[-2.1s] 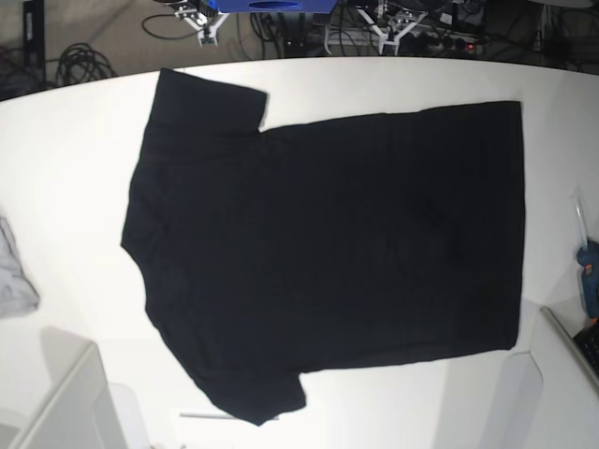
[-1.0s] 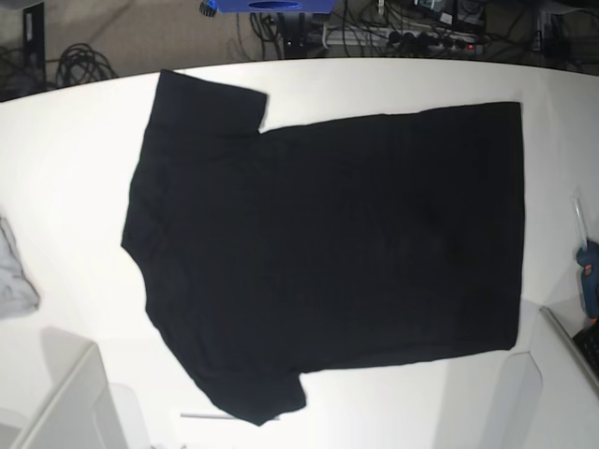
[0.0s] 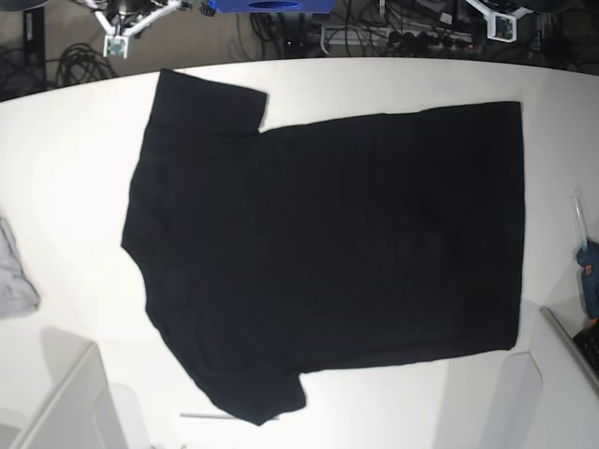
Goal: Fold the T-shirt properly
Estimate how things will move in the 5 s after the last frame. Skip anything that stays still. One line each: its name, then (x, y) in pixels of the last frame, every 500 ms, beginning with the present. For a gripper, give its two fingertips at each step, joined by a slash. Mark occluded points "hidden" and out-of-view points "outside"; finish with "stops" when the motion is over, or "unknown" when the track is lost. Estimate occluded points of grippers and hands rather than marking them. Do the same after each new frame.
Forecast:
black T-shirt: (320, 243) (320, 243) (320, 243) (320, 243) (320, 243) (320, 243) (320, 243) (321, 237) (319, 220) (318, 211) (318, 226)
robot's left gripper: (479, 50)/(479, 50) (514, 92)/(514, 92) (533, 109)/(501, 111) (553, 92)/(530, 99) (546, 92)/(527, 102) (528, 113)/(509, 123) (512, 126)/(495, 134) (502, 116)/(501, 116) (505, 102)/(505, 102) (515, 100)/(514, 100) (520, 142)/(519, 142)
robot's right gripper: (134, 42)/(134, 42) (146, 116)/(143, 115) (150, 154)/(133, 140) (159, 148)/(143, 135) (160, 135)/(159, 134) (161, 134)/(160, 134) (161, 134)/(160, 134) (159, 130)/(158, 130) (153, 98)/(152, 97) (154, 109)/(153, 108) (150, 160)/(149, 160)

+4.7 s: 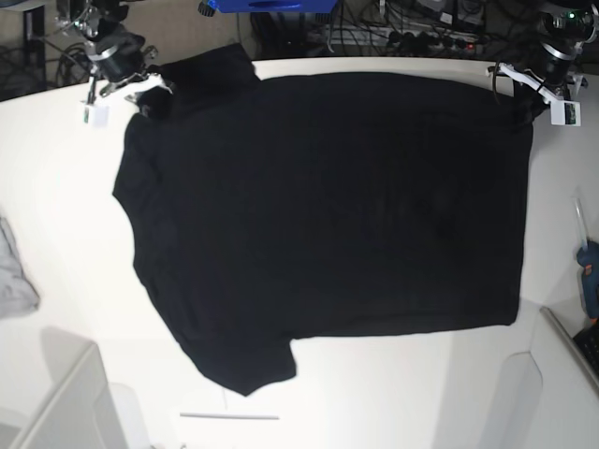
black T-shirt: (318, 211) (318, 236) (318, 256) (317, 258) (316, 259) (316, 259) (316, 259) (316, 259) (316, 259) (316, 259) (321, 248)
robot's left gripper: (519, 125)/(518, 125) (518, 150)/(517, 150) (527, 176)/(527, 176) (520, 191)/(519, 192) (525, 201)/(524, 202) (508, 201)/(508, 201) (570, 200)/(531, 220) (546, 134)/(513, 153) (532, 159)/(501, 178) (527, 176)/(503, 190) (515, 175)/(513, 176)
robot's right gripper: (155, 126)/(154, 126) (146, 181)/(145, 181) (143, 223)/(142, 223) (142, 238)/(141, 238) (164, 243)/(163, 243) (160, 239)/(159, 239) (140, 241)/(126, 227) (140, 176)/(128, 156) (140, 190)/(129, 168) (140, 202)/(128, 181) (133, 182)/(132, 181)

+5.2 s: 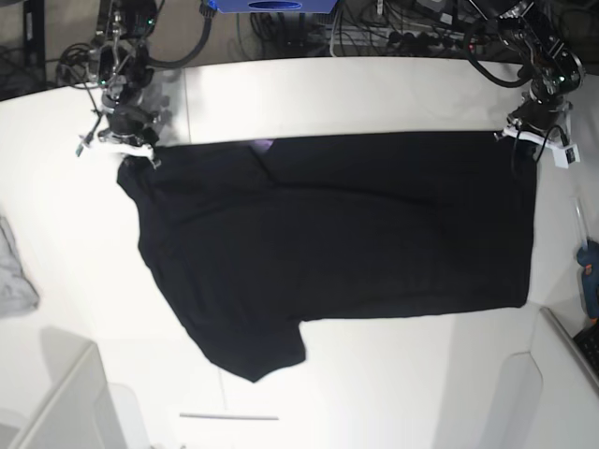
black T-shirt: (325, 241) (326, 202) (323, 180) (321, 174) stops
robot's left gripper: (521, 159)/(519, 160) (529, 124)/(527, 125) (526, 101)/(523, 101) (532, 87)/(512, 91) (596, 101)/(566, 114) (573, 152)/(572, 152) (575, 148)/(574, 148) (582, 141)/(581, 142) (581, 141)/(580, 141) (582, 150)/(581, 150) (589, 203)/(553, 211)
robot's right gripper: (131, 173)/(130, 172) (127, 130)/(126, 129) (114, 105)/(114, 104) (117, 107)/(110, 98) (93, 128)/(81, 110) (130, 231)/(112, 218) (157, 300)/(138, 285) (180, 304)/(159, 295) (192, 304)/(171, 296) (204, 300)/(187, 296) (197, 296)/(196, 296)

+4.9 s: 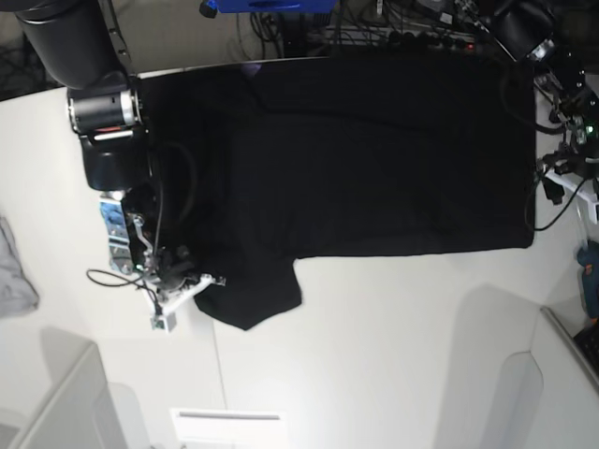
black T-shirt: (321, 173) (321, 173) (321, 173) (321, 172) (320, 170) (319, 163) (319, 149) (320, 137) (321, 130) (323, 123) (323, 119)
robot's left gripper: (593, 193)/(557, 202) (557, 233)/(524, 242) (540, 243)/(512, 253) (517, 249)/(516, 249) (529, 240)/(528, 240) (533, 223)/(532, 223) (543, 194)/(541, 194) (548, 177)/(546, 177) (542, 156)/(540, 156) (540, 141)/(539, 141) (540, 137)/(538, 136)
robot's right gripper: (197, 296)/(196, 296) (197, 296)/(196, 296) (197, 296)/(196, 296) (190, 296)/(189, 296) (180, 293)/(179, 293) (163, 280)/(161, 279) (154, 241)/(153, 241) (137, 215)/(136, 215) (141, 181)/(140, 181) (134, 153)/(133, 153) (133, 153)/(132, 153)

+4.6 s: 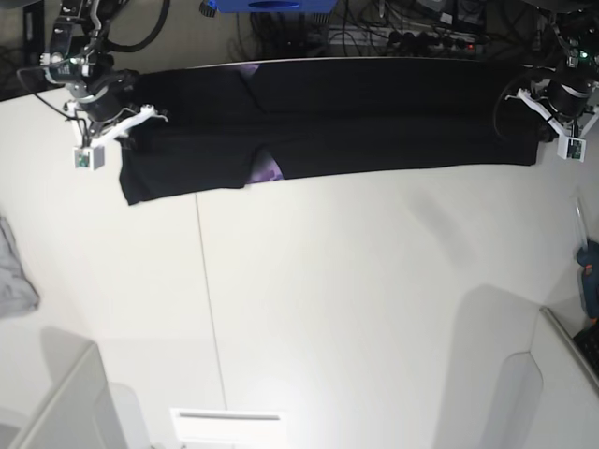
black T-shirt: (323, 122) (323, 118) (324, 115) (324, 113) (324, 118) (322, 152) (316, 165) (316, 165) (316, 165) (342, 162) (327, 163)
robot's left gripper: (540, 141)/(539, 141) (540, 135)/(538, 135) (537, 124)/(535, 123) (558, 116)/(524, 110) (524, 124)/(524, 124) (510, 154)/(510, 154) (528, 185)/(528, 185) (555, 158)/(525, 159) (515, 166)/(487, 167) (522, 157)/(519, 157) (475, 169)/(472, 168)
robot's right gripper: (134, 153)/(133, 153) (128, 144)/(127, 144) (133, 124)/(132, 124) (124, 129)/(108, 122) (151, 136)/(150, 136) (143, 174)/(143, 173) (137, 194)/(137, 194) (133, 214)/(132, 214) (135, 203)/(135, 203) (145, 187)/(145, 187) (171, 184)/(171, 184)

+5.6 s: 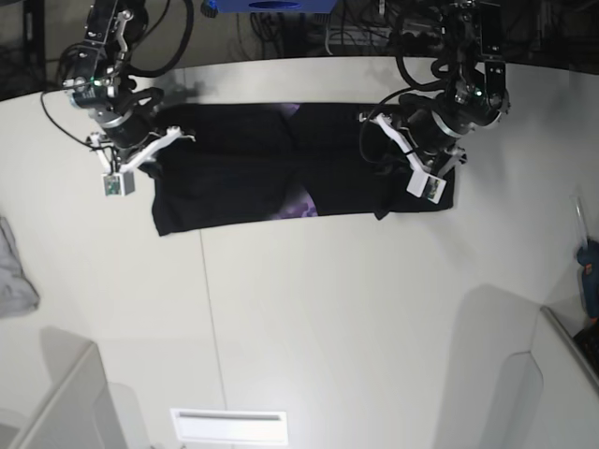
black T-shirt: (302, 165) (296, 165) (290, 165) (290, 165) (290, 165) (288, 165) (288, 165) (286, 165) (273, 168) (261, 171) (251, 174)
robot's left gripper: (376, 172)/(373, 170) (327, 172)/(323, 170) (322, 176)/(319, 175) (332, 184)/(298, 170) (387, 178)/(387, 178) (486, 156)/(486, 156) (465, 154)/(465, 154) (441, 164)/(441, 164) (389, 182)/(388, 182) (347, 181)/(347, 181) (344, 177)/(344, 177)
robot's right gripper: (160, 184)/(160, 184) (160, 185)/(159, 185) (160, 185)/(159, 185) (160, 185)/(159, 185) (176, 188)/(137, 183) (161, 196)/(133, 184) (174, 185)/(147, 174) (183, 181)/(163, 174) (152, 182)/(149, 181) (155, 208)/(153, 208) (208, 199)/(205, 199)

